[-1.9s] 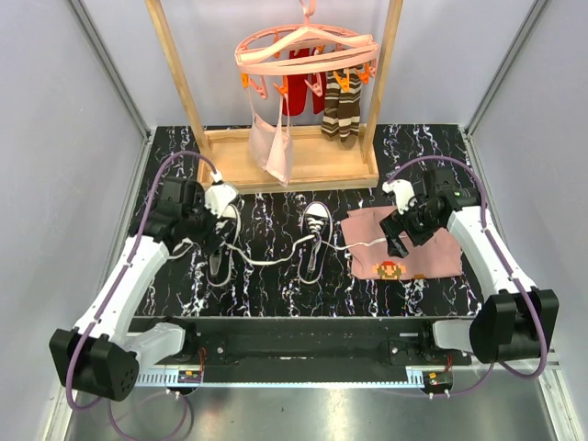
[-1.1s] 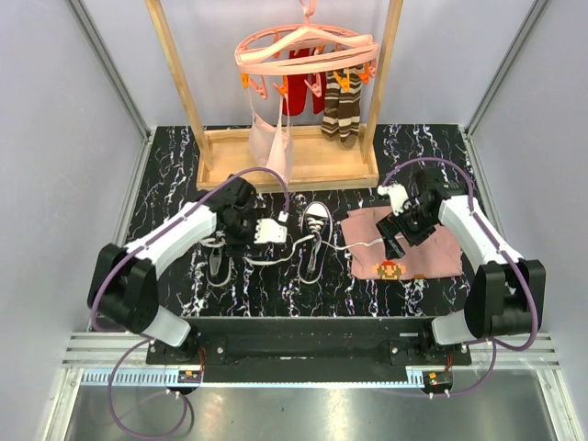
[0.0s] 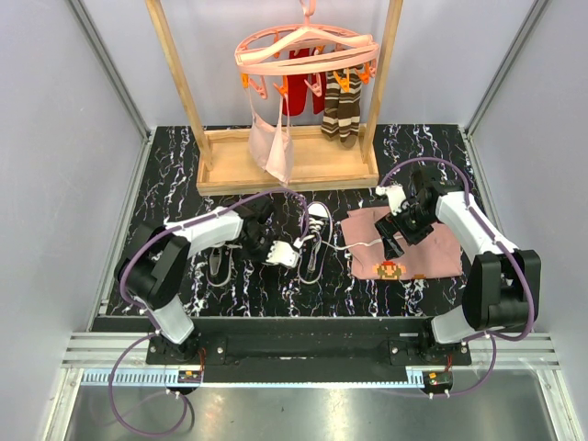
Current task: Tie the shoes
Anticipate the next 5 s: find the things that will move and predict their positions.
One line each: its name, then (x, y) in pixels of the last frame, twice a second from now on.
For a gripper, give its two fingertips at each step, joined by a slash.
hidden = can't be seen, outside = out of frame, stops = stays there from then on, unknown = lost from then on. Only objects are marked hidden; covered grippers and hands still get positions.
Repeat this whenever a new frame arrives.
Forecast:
white shoelace: (311, 241) (320, 241) (326, 241) (327, 242) (327, 242) (327, 241) (323, 239) stops
robot's left gripper: (261, 261)/(261, 261) (270, 251)/(270, 251) (280, 247)/(280, 247) (281, 248)/(281, 248) (282, 248)/(282, 248) (282, 248)/(282, 248) (278, 249)/(278, 249) (272, 258)/(272, 258) (270, 260)/(270, 260) stops
robot's right gripper: (387, 258)/(406, 243) (392, 249)/(411, 235) (396, 237)/(405, 228) (387, 240)/(394, 231) (389, 241)/(393, 235) (392, 236)/(392, 236) (381, 208)/(381, 208) (325, 206)/(325, 206) (345, 223)/(357, 211) (381, 230)/(393, 220) (377, 220)/(377, 220)

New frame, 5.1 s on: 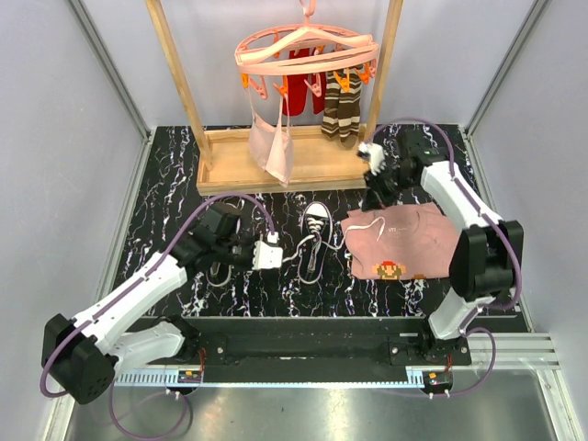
white shoelace: (319, 239) (318, 239) (318, 239) (318, 238) (315, 236) (297, 240) (293, 248) (293, 239) stops
robot's left gripper: (271, 262)/(271, 262) (270, 260)/(270, 260) (272, 264)/(272, 264) (272, 264)/(272, 264) (272, 260)/(272, 260) (269, 273)/(269, 273) (268, 276)/(268, 276) (271, 235)/(271, 235) (267, 217)/(267, 217) stops
robot's right gripper: (362, 210)/(362, 210) (332, 220)/(342, 207) (378, 223)/(392, 215) (381, 222)/(382, 222) (338, 196)/(338, 196) (267, 216)/(267, 216) (263, 244)/(270, 239) (313, 218)/(320, 211) (309, 239)/(315, 231) (278, 266)/(284, 253) (276, 272)/(283, 258)

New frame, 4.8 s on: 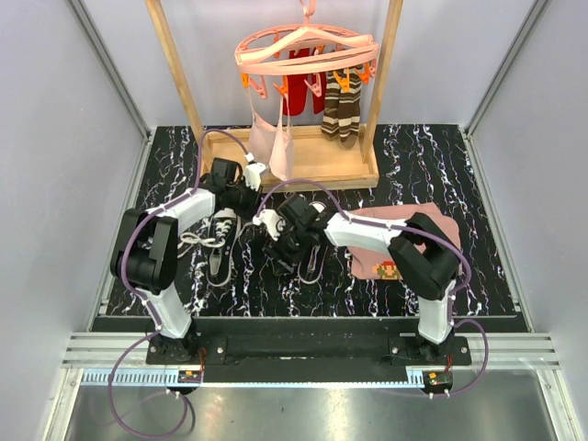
white shoelace: (292, 235) (292, 235) (295, 237) (299, 238) (305, 241) (309, 244) (307, 245) (303, 245) (301, 245) stops
robot's left gripper: (263, 215)/(263, 215) (263, 217)/(263, 217) (263, 217)/(263, 217) (262, 219)/(262, 219) (264, 262)/(264, 262) (254, 274)/(254, 274) (276, 242)/(278, 252) (305, 221)/(309, 228) (311, 220)/(314, 226) (313, 225)/(314, 227) (316, 222)/(316, 222)
robot's right gripper: (276, 273)/(283, 260) (273, 267)/(279, 255) (271, 261)/(271, 261) (295, 252)/(295, 252) (339, 260)/(339, 260) (348, 269)/(348, 269) (349, 260)/(349, 260) (341, 256)/(341, 256) (336, 255)/(336, 255) (336, 255)/(336, 255) (328, 249)/(328, 249)

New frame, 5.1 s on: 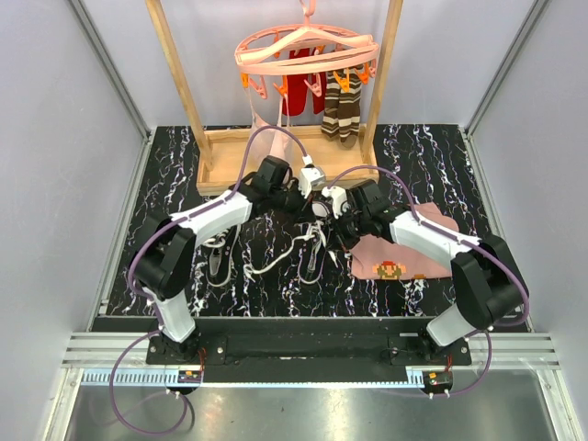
robot's left gripper: (316, 220)/(316, 220) (315, 225)/(315, 225) (315, 225)/(315, 225) (314, 224)/(314, 224) (312, 231)/(312, 231) (312, 229)/(312, 229) (310, 227)/(310, 227) (311, 225)/(311, 225) (311, 226)/(311, 226) (311, 227)/(311, 227) (291, 216)/(294, 220)
robot's right gripper: (327, 248)/(327, 248) (321, 243)/(321, 243) (317, 241)/(317, 241) (315, 233)/(315, 233) (320, 241)/(320, 241) (317, 239)/(319, 237) (323, 234)/(329, 227) (317, 234)/(324, 224) (316, 232)/(319, 228) (311, 230)/(311, 230) (314, 231)/(314, 231)

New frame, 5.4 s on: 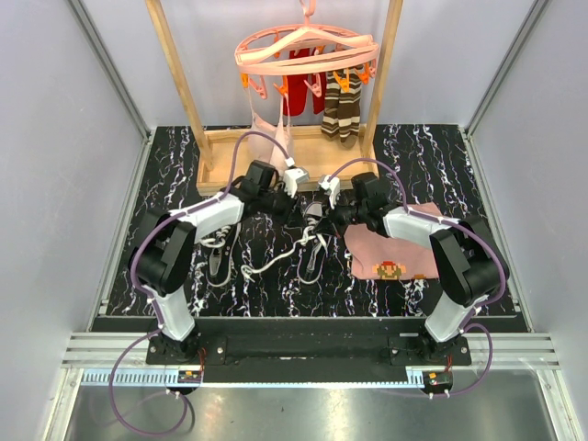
robot's left gripper: (303, 222)/(306, 225) (308, 225)/(311, 229) (309, 228)/(313, 232) (312, 231)/(312, 231) (306, 226)/(306, 226) (305, 225)/(305, 225) (308, 225)/(308, 225) (309, 229)/(309, 229) (310, 230)/(310, 230) (309, 230)/(309, 230) (302, 232)/(302, 232)
robot's right gripper: (314, 230)/(314, 230) (314, 231)/(314, 231) (314, 230)/(314, 230) (314, 230)/(314, 230) (316, 238)/(320, 231) (302, 251)/(306, 235) (279, 274)/(280, 257) (267, 277)/(266, 259) (263, 278)/(262, 262) (265, 275)/(265, 275) (306, 252)/(306, 252)

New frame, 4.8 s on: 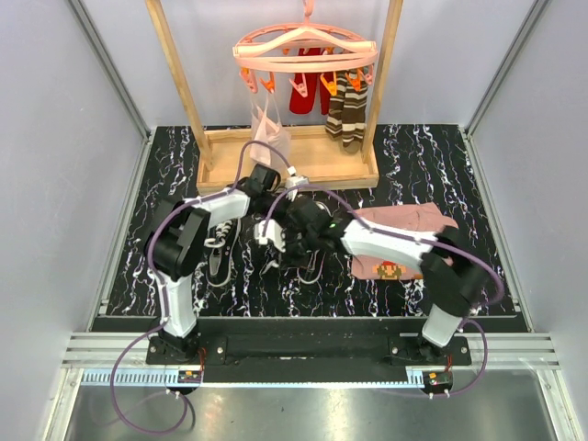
white shoelace: (297, 241) (312, 234) (315, 234) (315, 236) (318, 240) (324, 243) (326, 243) (326, 243) (326, 241) (326, 236) (324, 235)
robot's left gripper: (306, 235)/(306, 235) (289, 226)/(289, 226) (266, 223)/(266, 223) (250, 229)/(250, 229) (258, 244)/(260, 247) (252, 228)/(259, 239) (269, 241)/(269, 255) (272, 243)/(270, 256) (268, 249)/(268, 249) (242, 235)/(242, 235) (224, 234)/(224, 234)
robot's right gripper: (281, 267)/(281, 267) (337, 255)/(337, 255) (367, 239)/(367, 239) (379, 246)/(379, 246) (371, 255)/(377, 249) (375, 242)/(389, 230) (384, 252)/(394, 239) (387, 247)/(390, 244) (392, 238)/(392, 238) (423, 229)/(423, 229) (422, 237)/(422, 237)

